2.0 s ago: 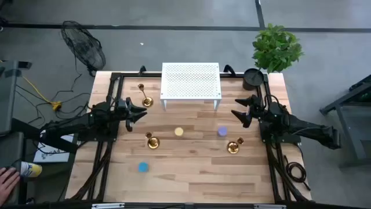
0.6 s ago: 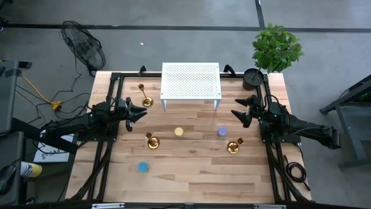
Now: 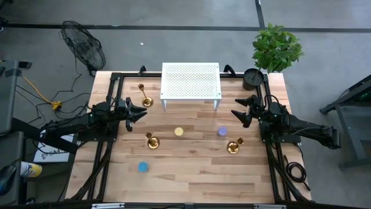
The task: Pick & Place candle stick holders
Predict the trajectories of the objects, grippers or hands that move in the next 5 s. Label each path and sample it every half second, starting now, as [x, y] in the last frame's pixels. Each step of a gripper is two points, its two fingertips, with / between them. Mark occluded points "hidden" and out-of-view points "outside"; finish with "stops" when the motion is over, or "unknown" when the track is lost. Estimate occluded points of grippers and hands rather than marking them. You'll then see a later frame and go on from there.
robot's right gripper: [231, 111]/[234, 101] [231, 111]/[235, 101] [231, 111]/[235, 101] [231, 111]/[234, 101] [231, 111]/[235, 101] [232, 111]/[234, 102] [234, 114]/[234, 103] [237, 116]/[239, 104] [238, 123]/[238, 109] [241, 133]/[243, 121] [246, 147]/[246, 133]

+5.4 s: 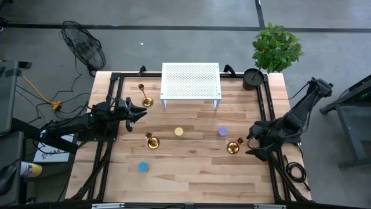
gold candlestick holder: [235, 145] [235, 145] [235, 145] [235, 145] [235, 145] [235, 145] [235, 145] [234, 149] [230, 147] [223, 139] [214, 134]
robot's left gripper: [147, 111]/[147, 114] [147, 111]/[147, 114] [147, 111]/[147, 114] [147, 111]/[147, 114] [147, 111]/[147, 114] [147, 111]/[147, 114] [147, 111]/[147, 114] [147, 111]/[147, 114] [147, 111]/[147, 114] [147, 111]/[147, 114] [145, 103]/[145, 105]
robot's right gripper: [245, 153]/[246, 140] [240, 156]/[239, 141] [237, 149]/[237, 134] [237, 149]/[237, 134] [236, 149]/[236, 136] [236, 148]/[236, 138] [236, 145]/[237, 140] [236, 145]/[236, 142] [232, 143]/[232, 139] [228, 131]/[228, 128] [216, 129]/[216, 125]

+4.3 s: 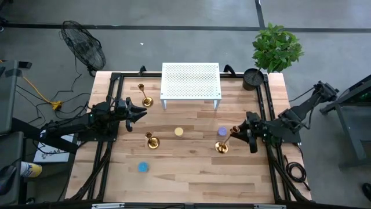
gold candlestick holder: [227, 140] [218, 136] [209, 131] [202, 121] [198, 114] [198, 111] [198, 109] [198, 109] [198, 110] [198, 111] [196, 100]
robot's left gripper: [147, 111]/[147, 114] [146, 107]/[146, 110] [142, 100]/[142, 102] [151, 97]/[151, 100] [180, 98]/[180, 102] [193, 100]/[192, 109] [200, 99]/[201, 109] [201, 101]/[202, 105] [201, 104]/[201, 105] [201, 105]/[201, 105] [201, 100]/[201, 100]
robot's right gripper: [230, 134]/[230, 131] [221, 130]/[221, 126] [208, 125]/[209, 121] [199, 116]/[201, 112] [198, 108]/[199, 104] [198, 104]/[199, 100] [197, 104]/[199, 100] [197, 104]/[199, 100] [197, 104]/[198, 100] [197, 106]/[198, 102] [205, 107]/[207, 99]

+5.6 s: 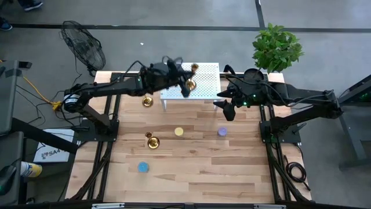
gold candlestick holder: [192, 78] [186, 64] [187, 62] [184, 60] [182, 60] [181, 61] [181, 63] stops
robot's left gripper: [193, 71]/[193, 71] [188, 59]/[188, 59] [189, 56]/[189, 56] [185, 55]/[185, 55] [182, 54]/[182, 54] [181, 57]/[181, 57] [182, 57]/[182, 57] [182, 58]/[183, 59] [181, 56]/[185, 60] [171, 60]/[175, 65] [150, 74]/[154, 80]

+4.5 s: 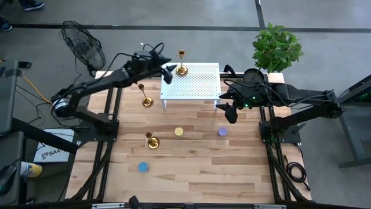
gold candlestick holder: [146, 96] [146, 96] [146, 96] [146, 96] [146, 96] [146, 96] [146, 96] [148, 92] [148, 78] [156, 69] [167, 69]
robot's left gripper: [171, 60]/[175, 65] [150, 74]/[154, 80] [137, 85]/[142, 90] [136, 92]/[141, 97] [141, 91]/[145, 95] [143, 87]/[148, 91] [145, 88]/[146, 89] [146, 83]/[147, 84] [140, 66]/[141, 67] [160, 61]/[161, 62] [171, 60]/[172, 61]

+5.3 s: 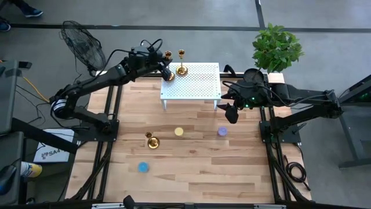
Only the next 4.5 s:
robot's left gripper: [171, 58]/[171, 59] [171, 58]/[172, 59] [173, 59]/[173, 60] [173, 59]/[173, 60] [171, 59]/[174, 62] [169, 59]/[172, 62] [161, 64]/[166, 71] [149, 90]/[154, 95] [145, 113]/[149, 118] [143, 126]/[146, 132]

